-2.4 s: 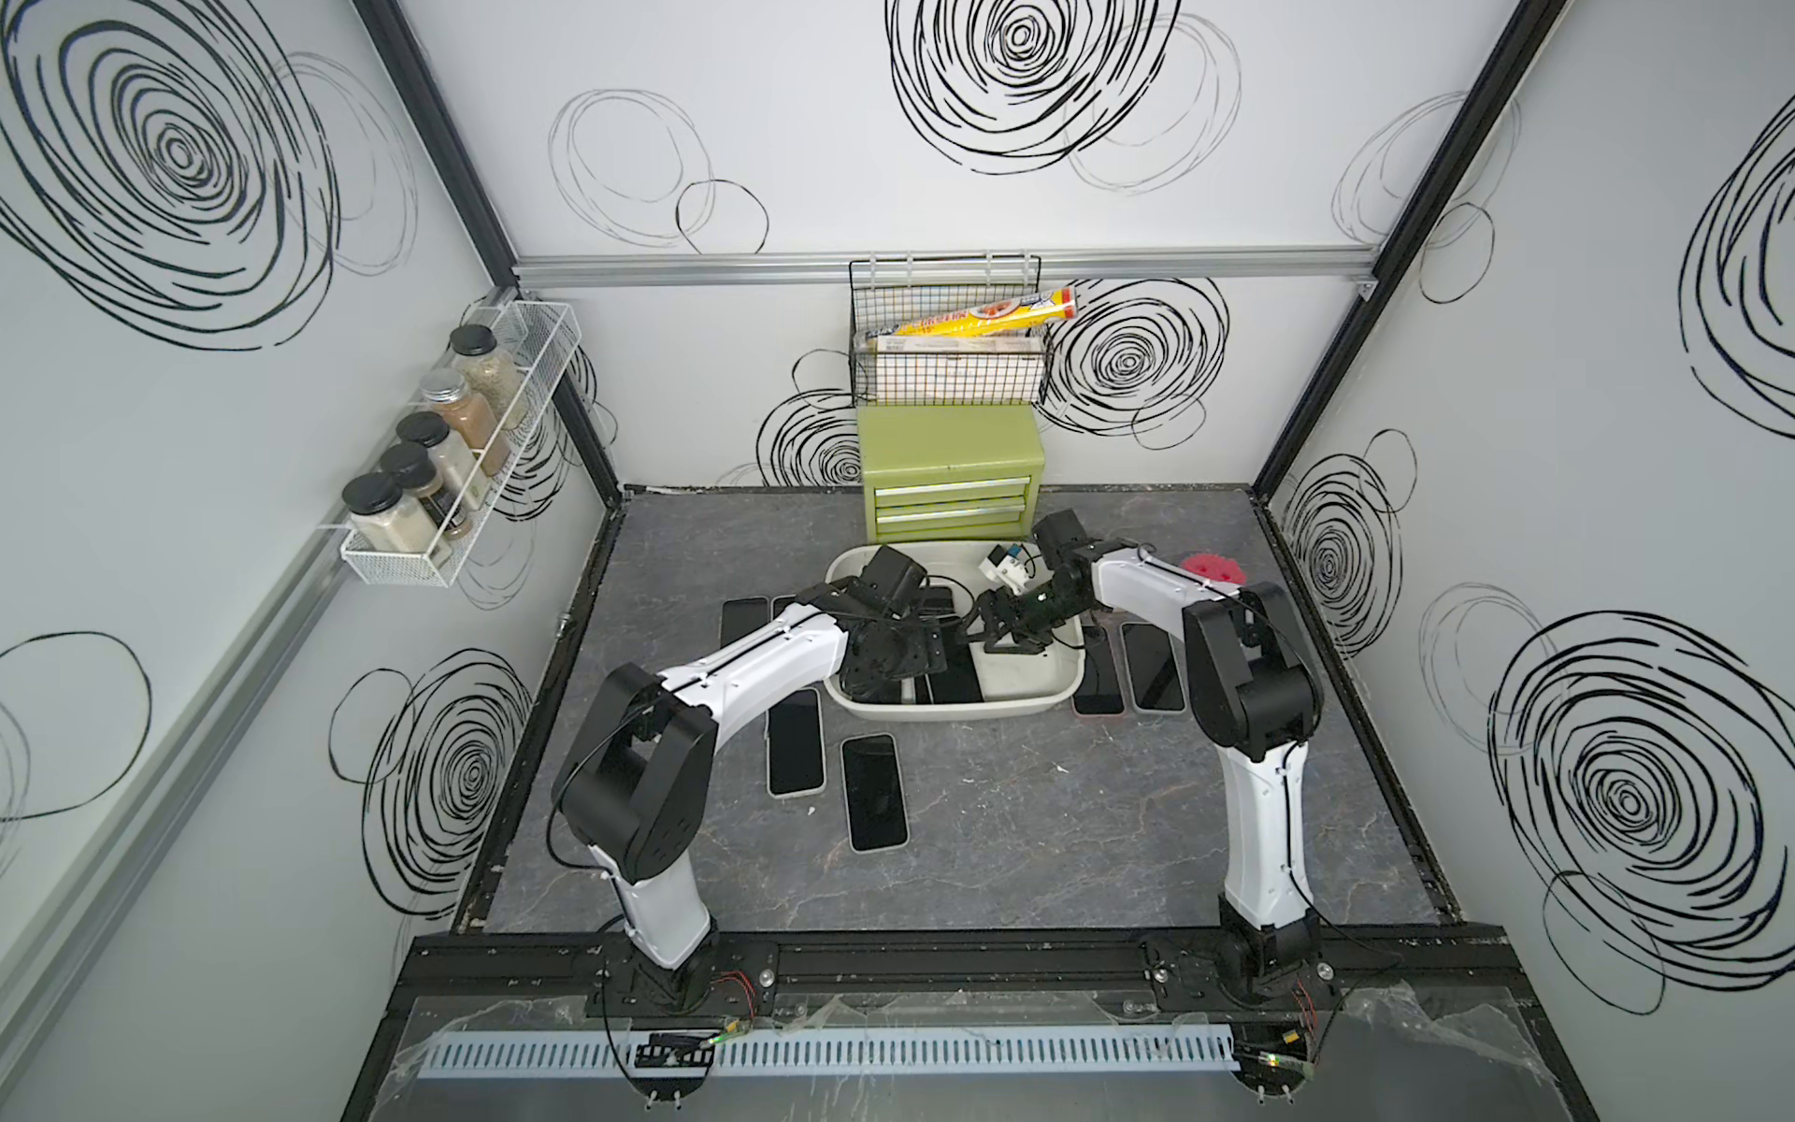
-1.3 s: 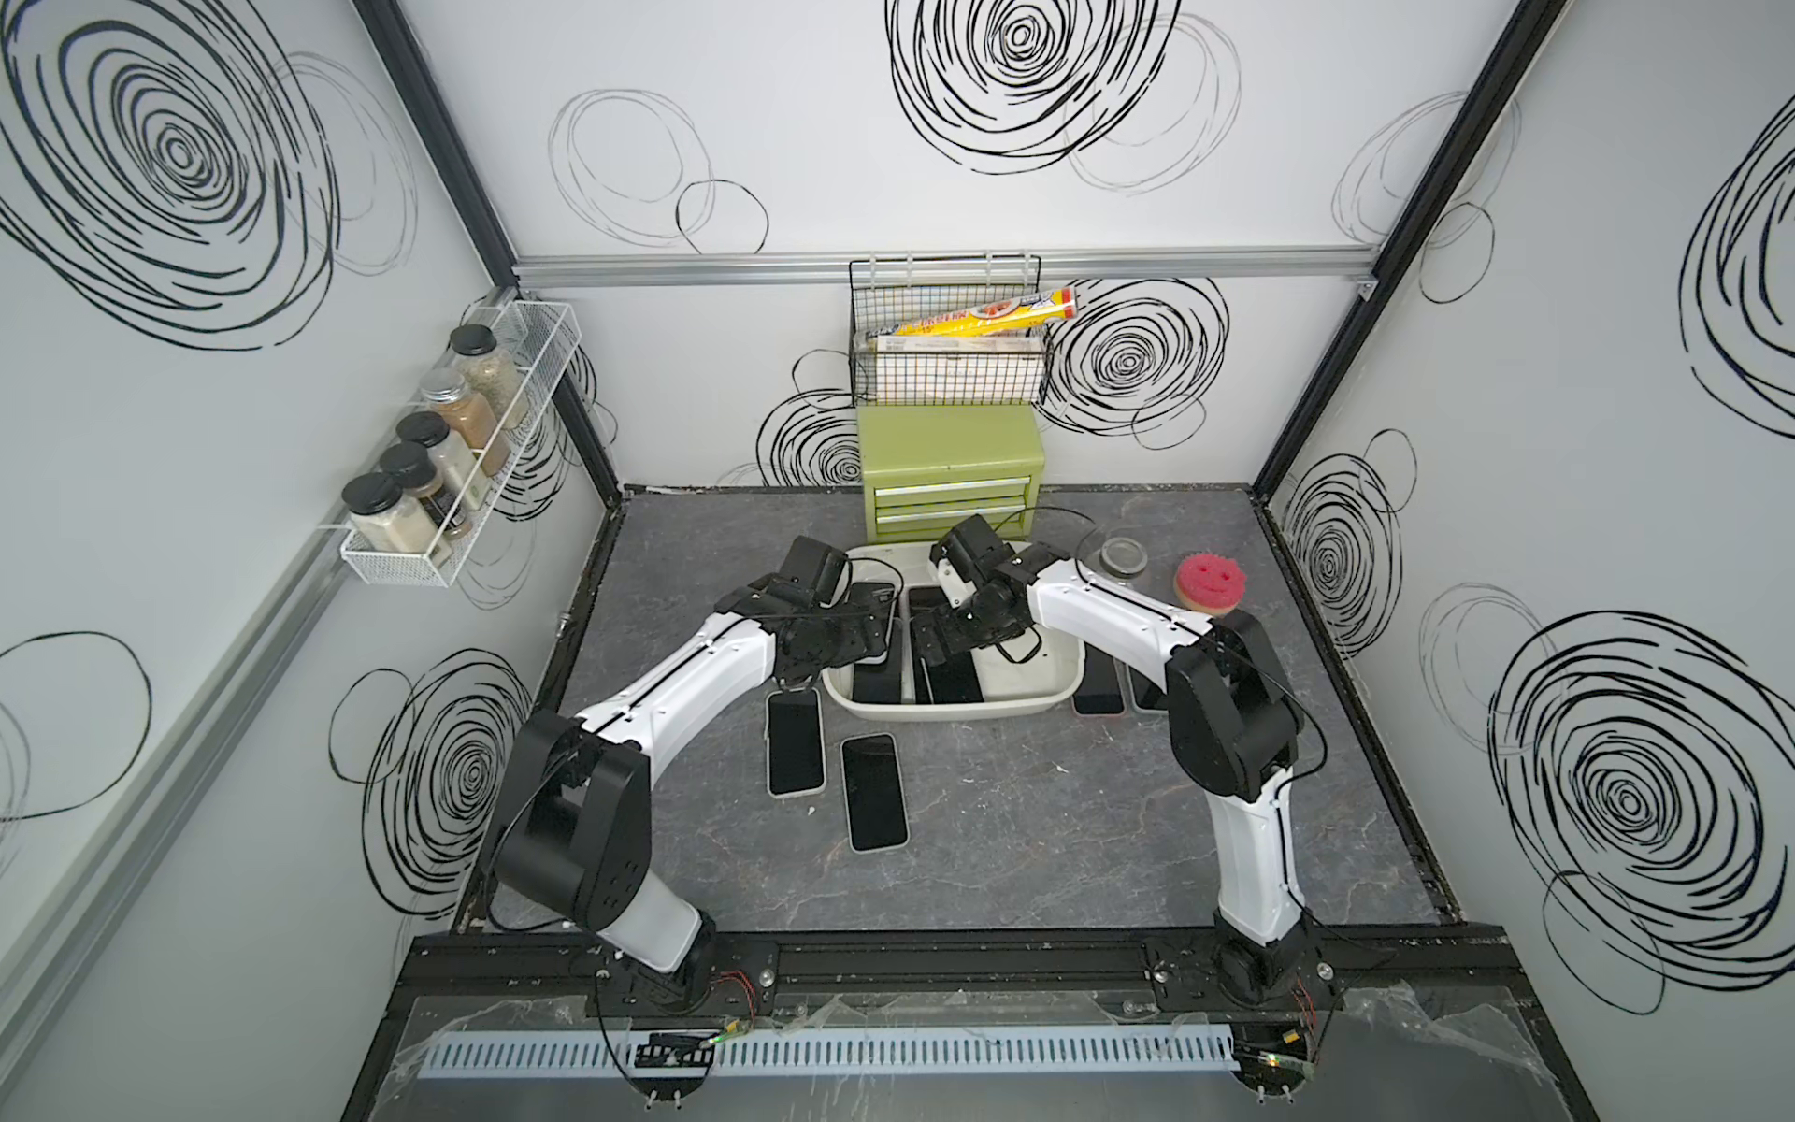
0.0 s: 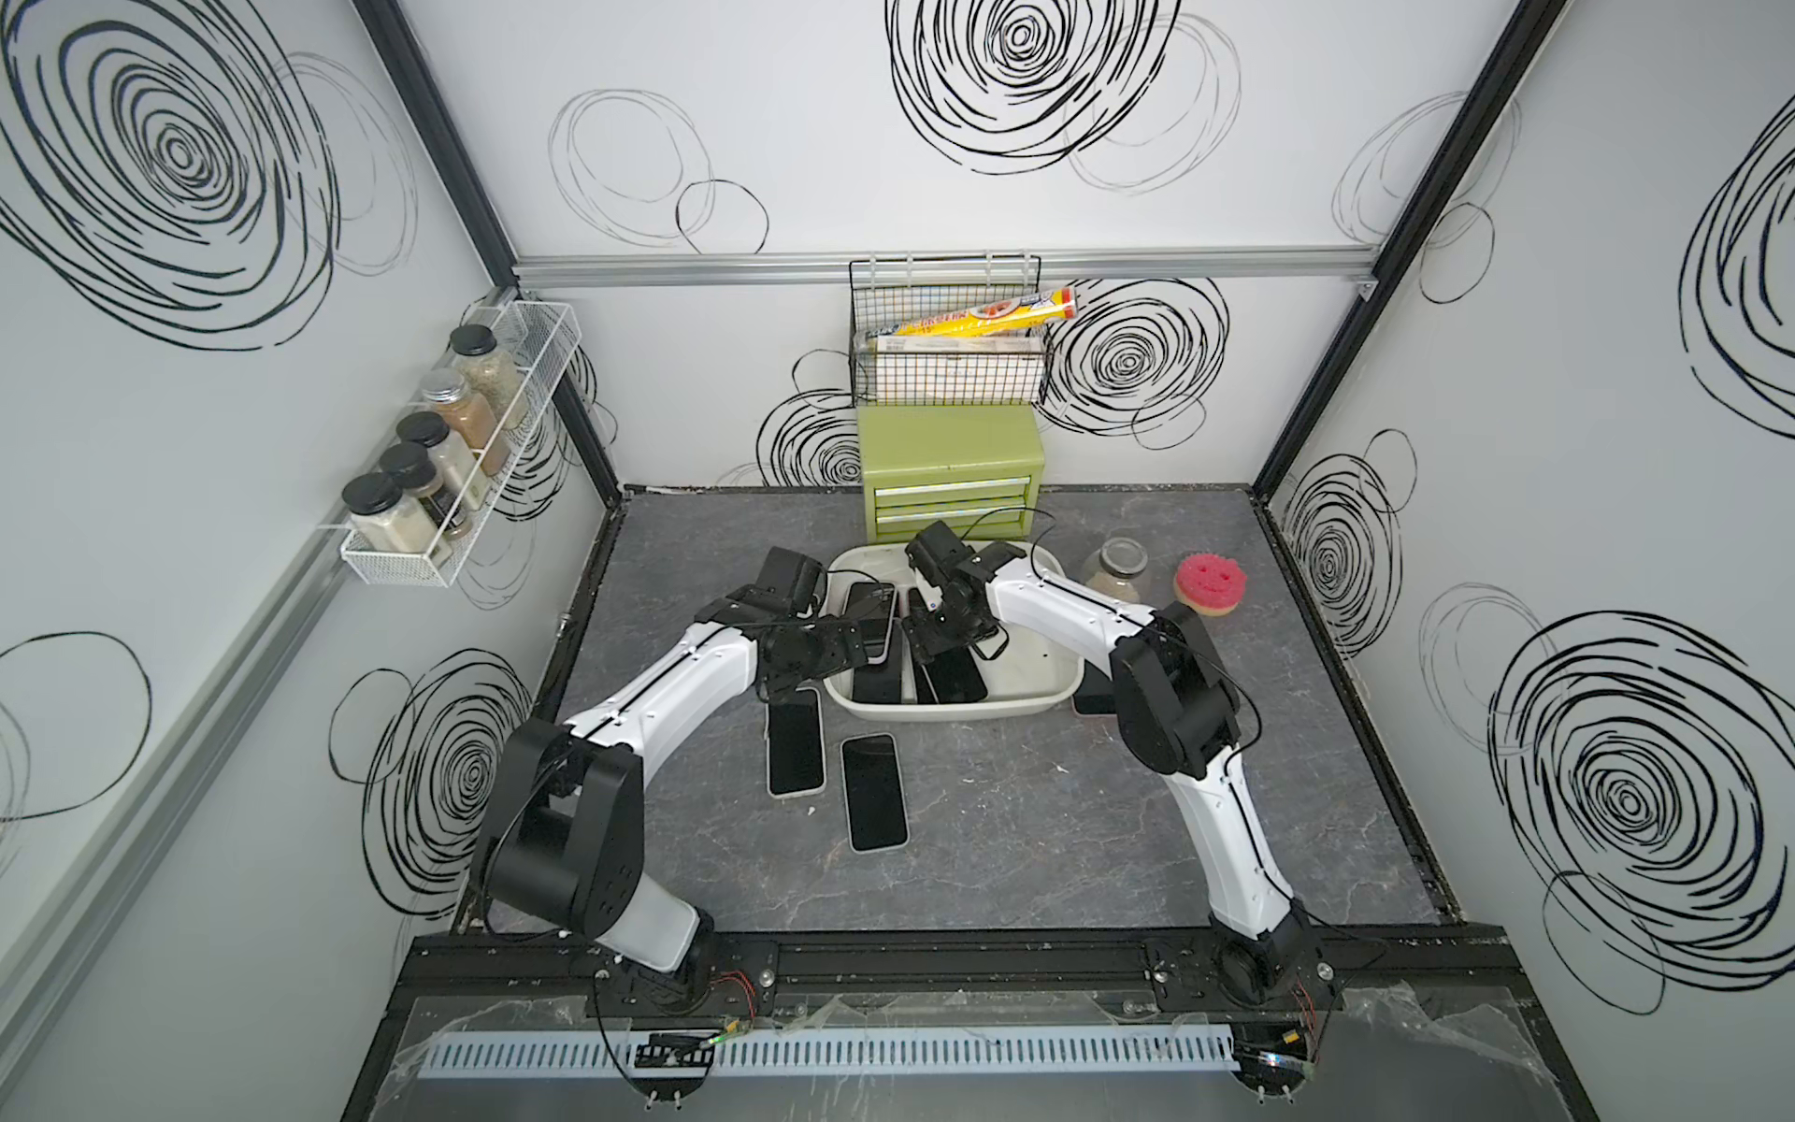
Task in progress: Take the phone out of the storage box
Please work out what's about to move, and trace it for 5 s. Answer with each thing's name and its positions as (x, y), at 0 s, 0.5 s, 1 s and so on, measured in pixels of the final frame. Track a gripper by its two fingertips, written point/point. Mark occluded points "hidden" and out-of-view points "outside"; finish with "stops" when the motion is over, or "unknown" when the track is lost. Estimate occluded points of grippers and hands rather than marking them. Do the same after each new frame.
white storage box: (954, 631) (954, 631) (978, 611) stops
black phone with silver edge: (951, 656) (955, 649) (956, 628) (953, 619) (957, 614) (957, 610) (951, 609) (948, 608) (948, 606) (960, 584) (971, 580)
black phone with silver edge: (937, 659) (937, 659) (964, 643) (979, 636) stops
dark phone: (878, 659) (878, 659) (914, 650) (926, 648) stops
robot's left gripper: (804, 675)/(864, 651) (822, 669)/(879, 646) (889, 675)/(942, 655) (888, 673)/(943, 654) (882, 616)/(940, 600) (865, 632)/(924, 616) (845, 642)/(904, 623) (842, 656)/(901, 637) (842, 657)/(901, 637) (869, 645)/(926, 627) (880, 593)/(924, 557)
robot's right gripper: (919, 651)/(963, 634) (925, 639)/(970, 623) (931, 621)/(975, 615) (935, 599)/(979, 595) (948, 565)/(962, 565) (943, 611)/(994, 588) (937, 622)/(983, 591) (936, 641)/(980, 609) (945, 633)/(980, 608) (941, 596)/(981, 575) (951, 598)/(994, 579)

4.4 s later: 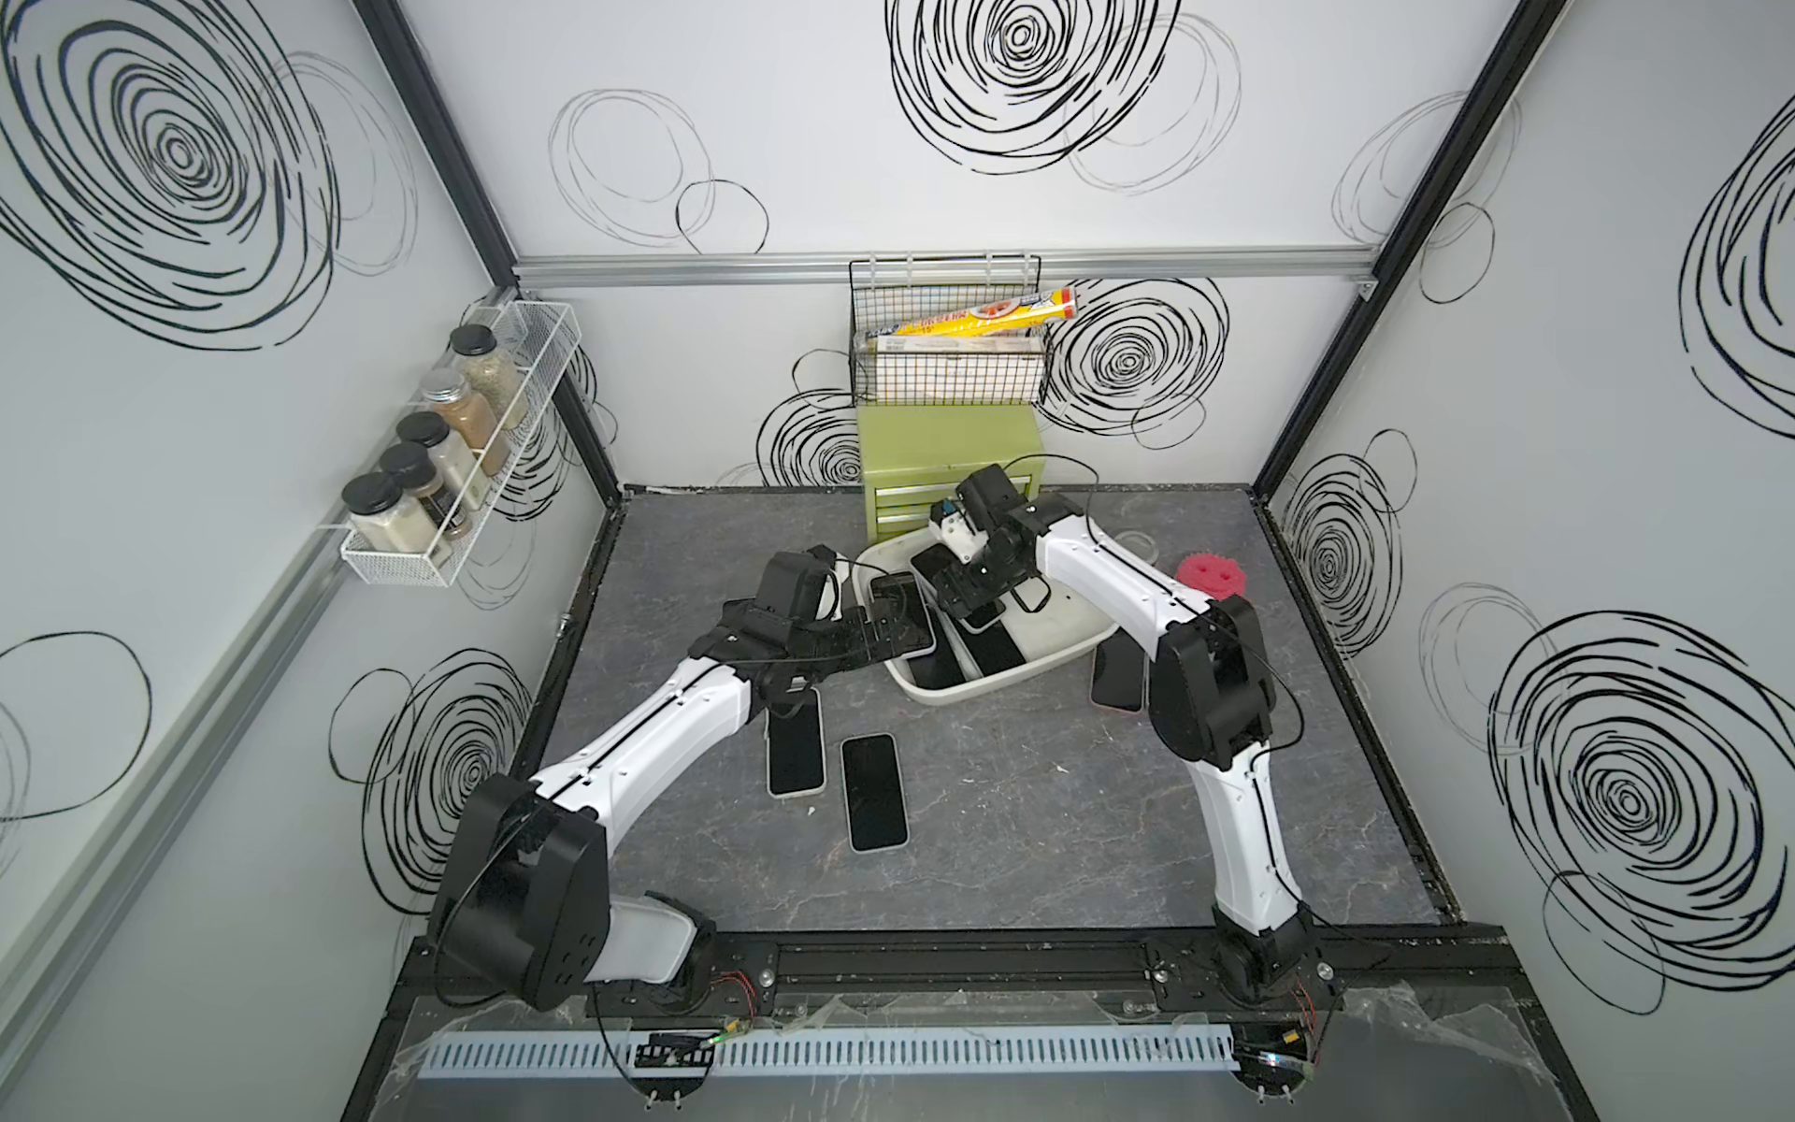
black phone with silver edge: (956, 586) (973, 575) (962, 597) (953, 604) (945, 610) (925, 615) (905, 627) (910, 643) (914, 660) (913, 676) (912, 702)
dark phone: (928, 648) (928, 648) (928, 648) (928, 648) (928, 648) (928, 648) (927, 647) (924, 645) (922, 643) (910, 641) (890, 634)
robot's left gripper: (857, 648)/(915, 630) (873, 603)/(920, 568) (900, 584)/(939, 547) (913, 572)/(928, 556) (917, 567)/(922, 562) (891, 568)/(896, 563) (882, 578)/(887, 573) (911, 606)/(916, 602) (904, 615)/(909, 611) (896, 622)/(902, 618) (897, 643)/(903, 639)
robot's right gripper: (942, 606)/(980, 584) (955, 596)/(997, 577) (938, 612)/(980, 594) (927, 623)/(969, 610) (919, 621)/(960, 612) (927, 600)/(975, 595) (1064, 558)/(1110, 576) (1109, 595)/(1137, 614) (1101, 605)/(1122, 618) (1078, 615)/(1082, 619) (1087, 661)/(1090, 666)

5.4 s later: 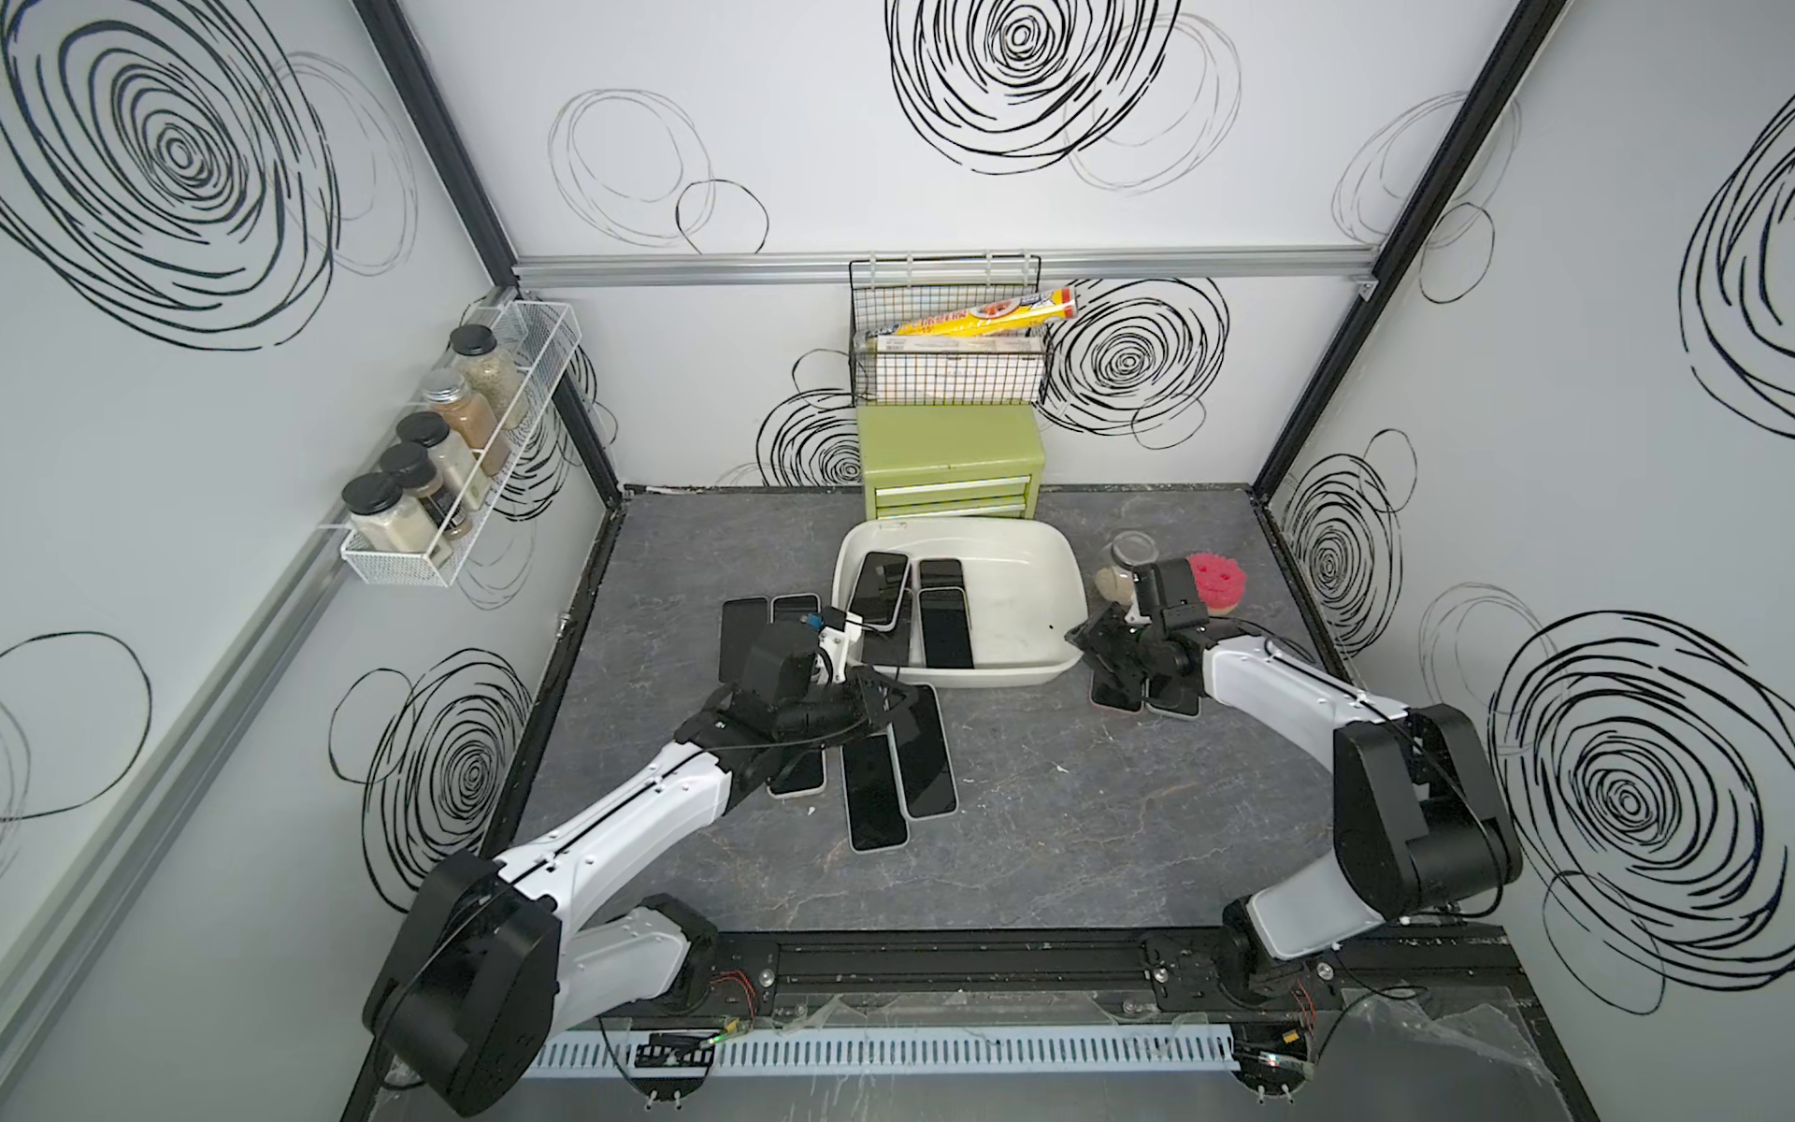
black phone with silver edge: (923, 752) (943, 786) (944, 788) (945, 791) (944, 791) (931, 791) stops
robot's left gripper: (911, 700)/(917, 697) (934, 739)/(940, 736) (942, 736)/(950, 733) (918, 745)/(944, 739) (890, 707)/(931, 694) (844, 664)/(884, 644) (822, 632)/(867, 608) (814, 637)/(860, 613) (810, 643)/(854, 619) stops
robot's right gripper: (1067, 635)/(1085, 659) (1058, 599)/(1091, 628) (1036, 721)/(1047, 726) (1010, 795)/(1012, 796) (981, 787)/(983, 787) (954, 787)/(956, 787) (891, 608)/(931, 611) (904, 619)/(964, 607) (920, 603)/(979, 593) (920, 623)/(974, 612) (925, 623)/(972, 614)

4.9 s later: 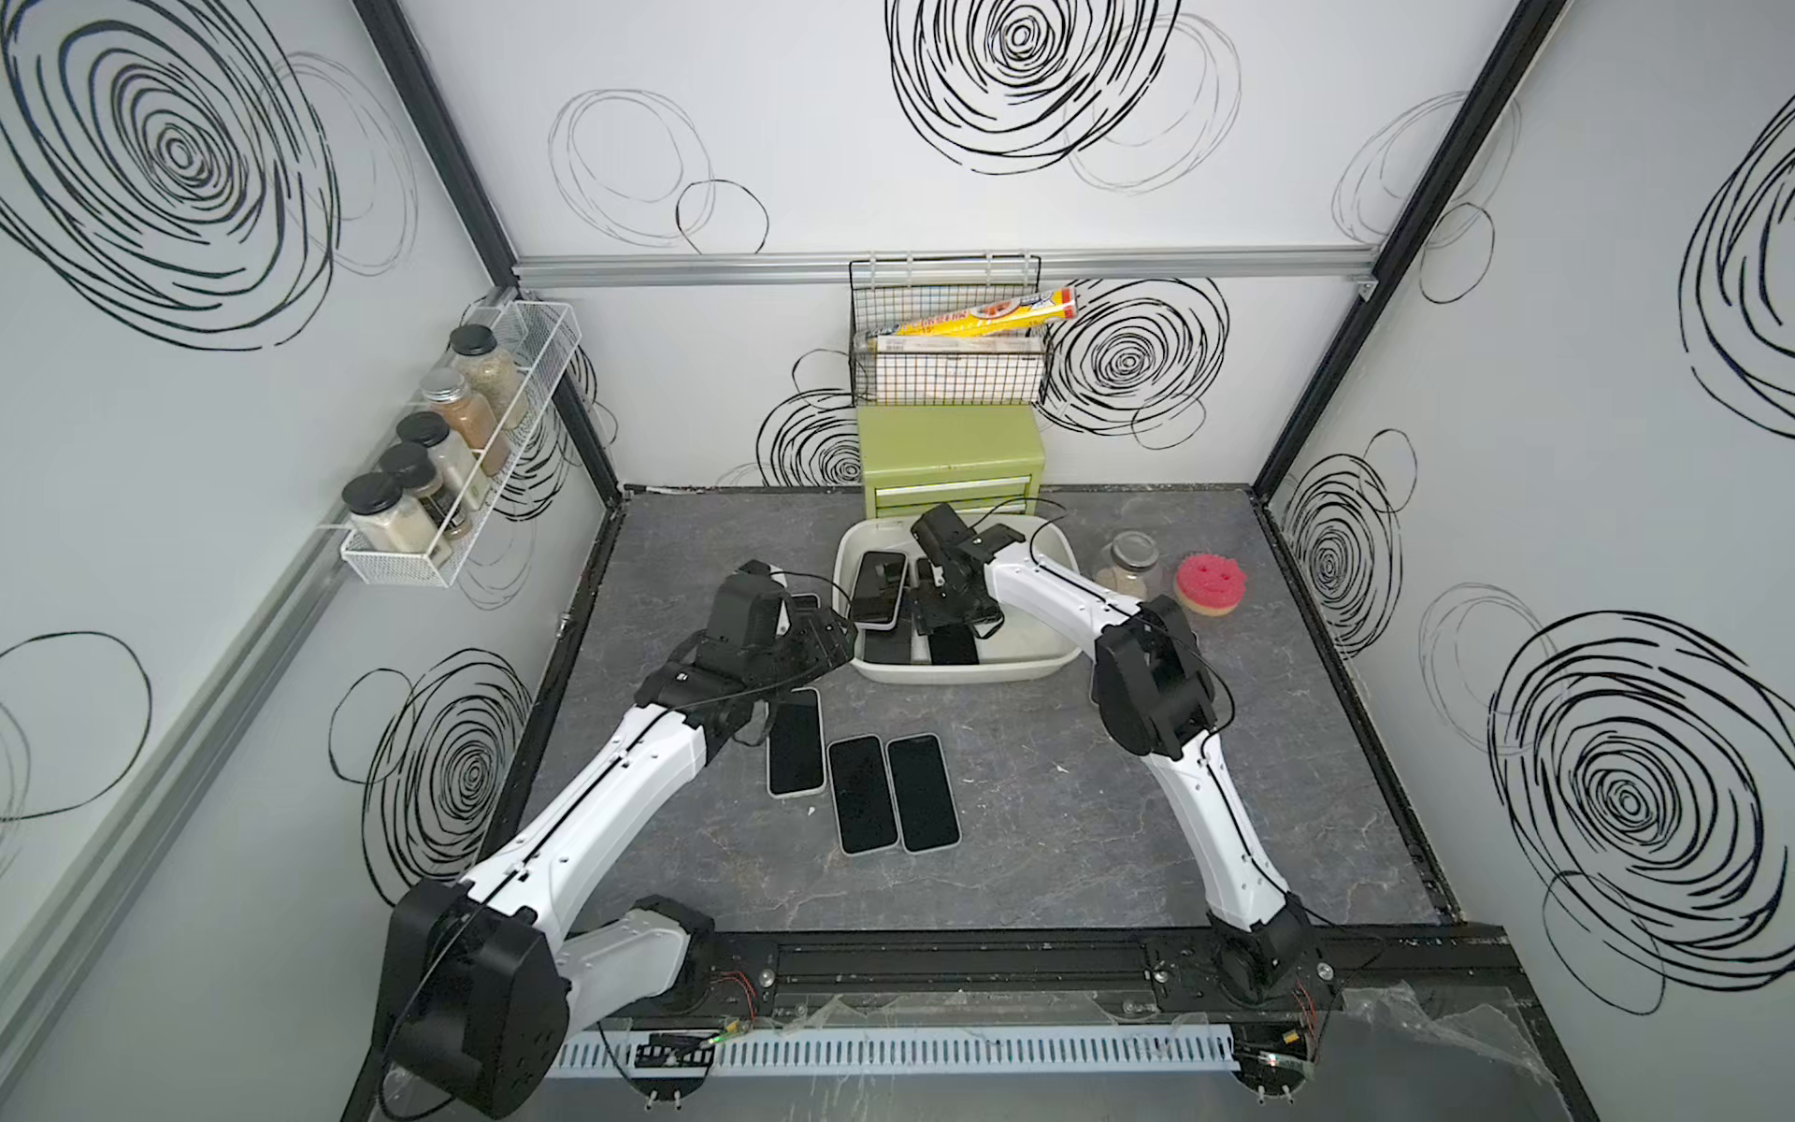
black phone with silver edge: (951, 626) (951, 626) (963, 618) (965, 609) (962, 606) (961, 620) (955, 632) (954, 634) (945, 710) (976, 808) (1007, 788)
robot's left gripper: (809, 654)/(854, 629) (809, 656)/(854, 631) (819, 655)/(862, 631) (867, 659)/(905, 639) (904, 648)/(941, 630) (931, 641)/(959, 627) (951, 635)/(959, 631) (954, 635)/(960, 632) (940, 717)/(946, 713) (970, 810)/(978, 806) (1004, 794)/(1012, 791)
robot's right gripper: (925, 622)/(972, 614) (926, 622)/(972, 614) (936, 613)/(983, 606) (943, 583)/(991, 582) (933, 587)/(979, 591) (930, 604)/(974, 611) (927, 610)/(968, 622) (933, 606)/(975, 618) (1000, 557)/(1042, 575) (1030, 655)/(1072, 669) (1058, 729)/(1093, 737)

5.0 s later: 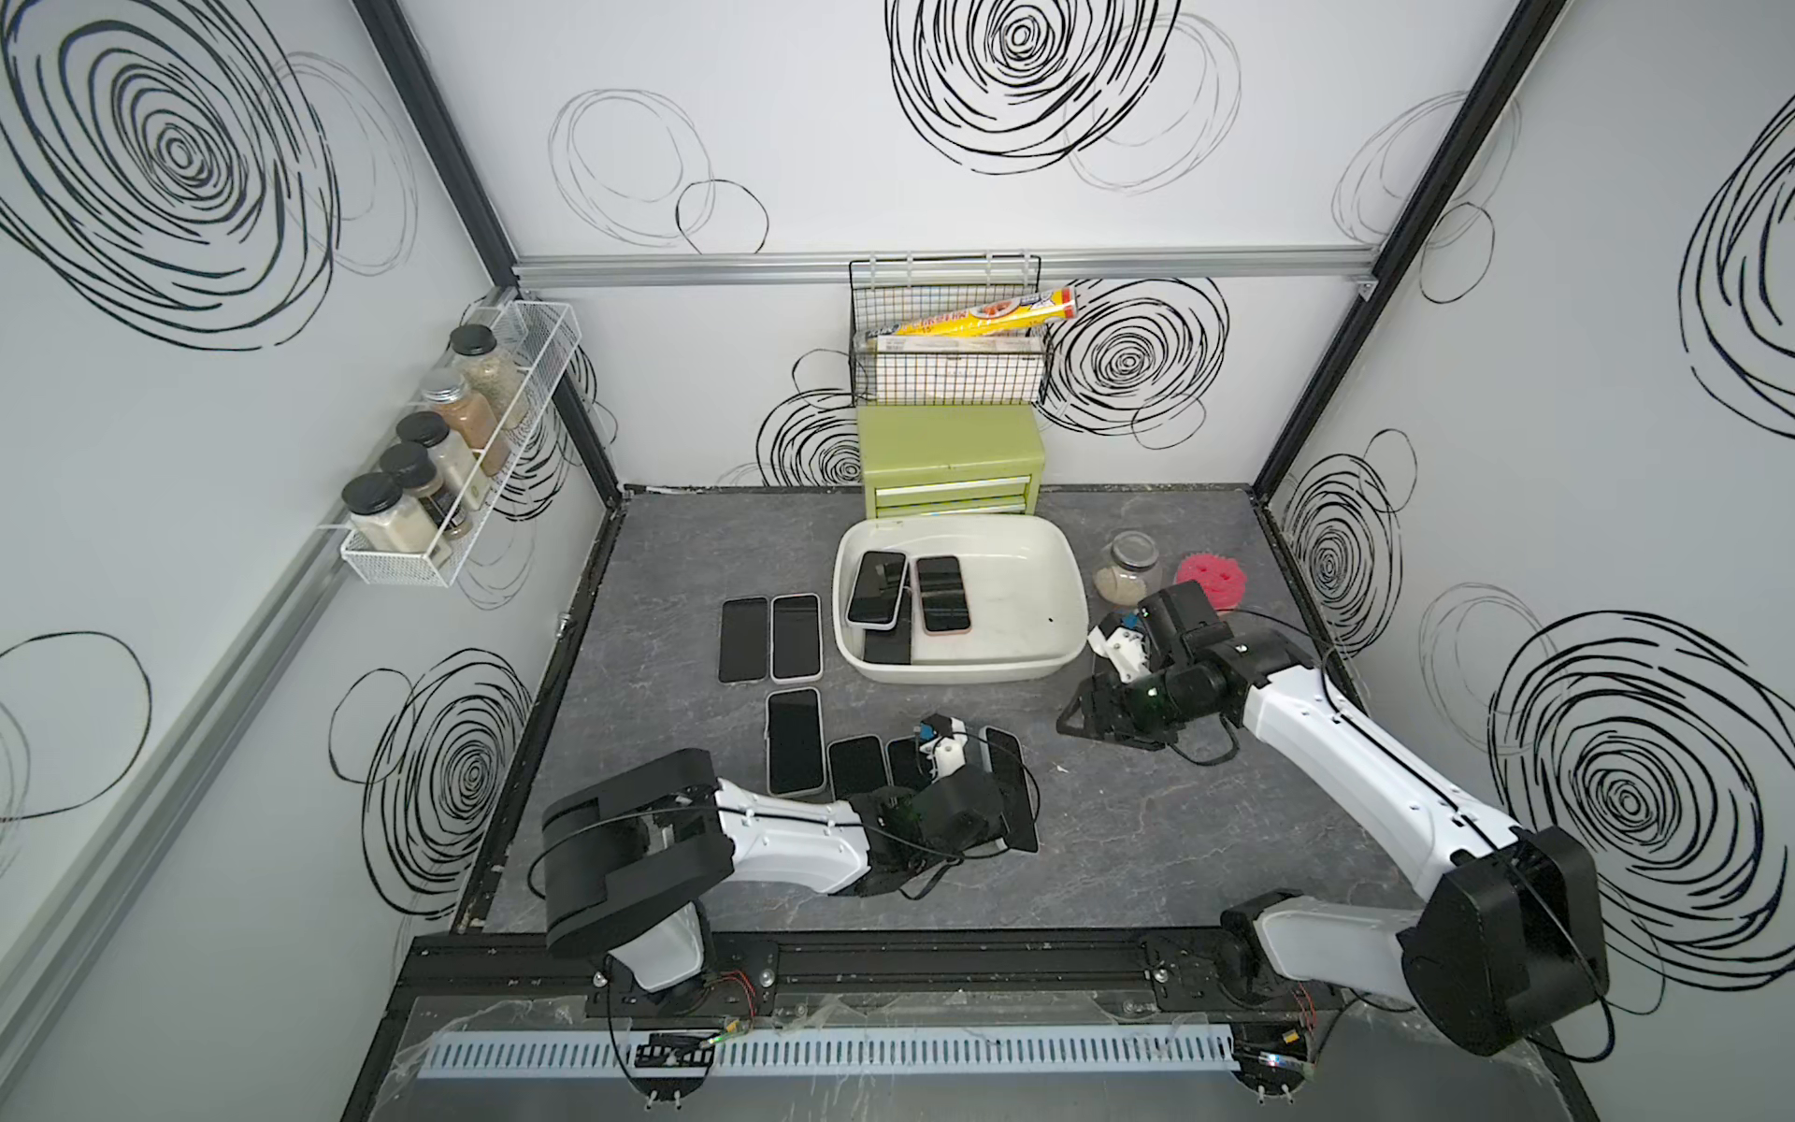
black phone with silver edge: (1007, 788) (1001, 783) (999, 785) (999, 785) (982, 785) (973, 783) stops
robot's left gripper: (1004, 794)/(1012, 791) (996, 786)/(1008, 782) (961, 782)/(1001, 767) (913, 697)/(953, 675) (852, 670)/(890, 645) (846, 672)/(885, 649) (849, 655)/(899, 629) (865, 584)/(927, 564) (848, 580)/(911, 580) stops
robot's right gripper: (1057, 729)/(1093, 737) (1070, 782)/(1093, 788) (1066, 805)/(1075, 807) (1040, 814)/(1042, 815) (1016, 823)/(1017, 823) (1004, 808)/(1006, 808) (970, 702)/(1007, 707) (970, 617)/(1029, 621) (984, 648)/(1041, 652) stops

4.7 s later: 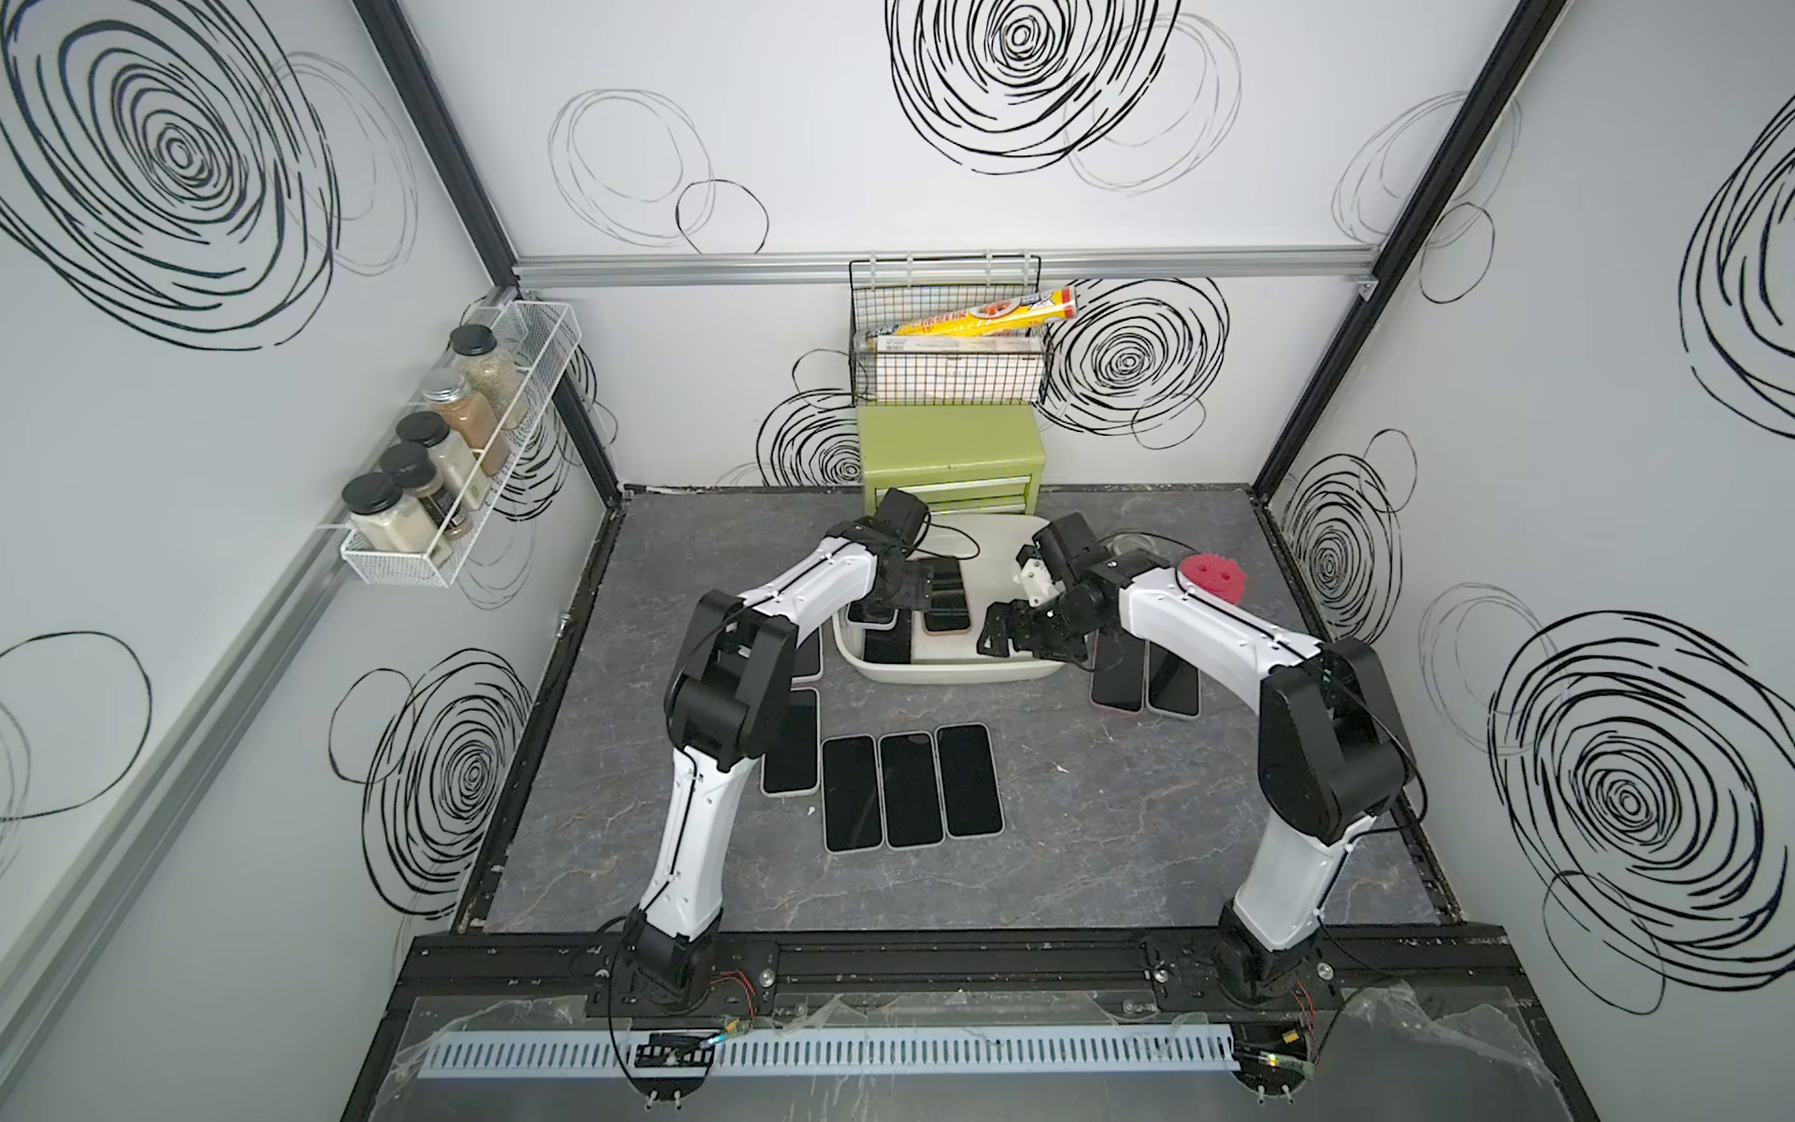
black phone with white rim: (878, 589) (870, 594) (890, 600) (918, 613) (899, 607) (888, 606) (886, 606) (886, 602) (889, 599) (899, 603) (909, 602)
dark phone: (886, 626) (876, 628) (906, 631) (927, 634) stops
robot's left gripper: (854, 590)/(915, 595) (845, 596)/(905, 599) (874, 610)/(934, 615) (911, 632)/(975, 634) (872, 612)/(936, 602) (868, 626)/(929, 614) (873, 626)/(933, 616) (879, 623)/(928, 615) (873, 596)/(926, 592) (867, 632)/(919, 629) (878, 628)/(931, 626)
robot's right gripper: (978, 650)/(1032, 655) (981, 661)/(1035, 665) (982, 660)/(1034, 665) (980, 664)/(1031, 668) (979, 664)/(1030, 668) (980, 665)/(1031, 668) (981, 664)/(1031, 668) (981, 664)/(1032, 667) (983, 584)/(1021, 606) (932, 558)/(953, 588) (900, 584)/(914, 603)

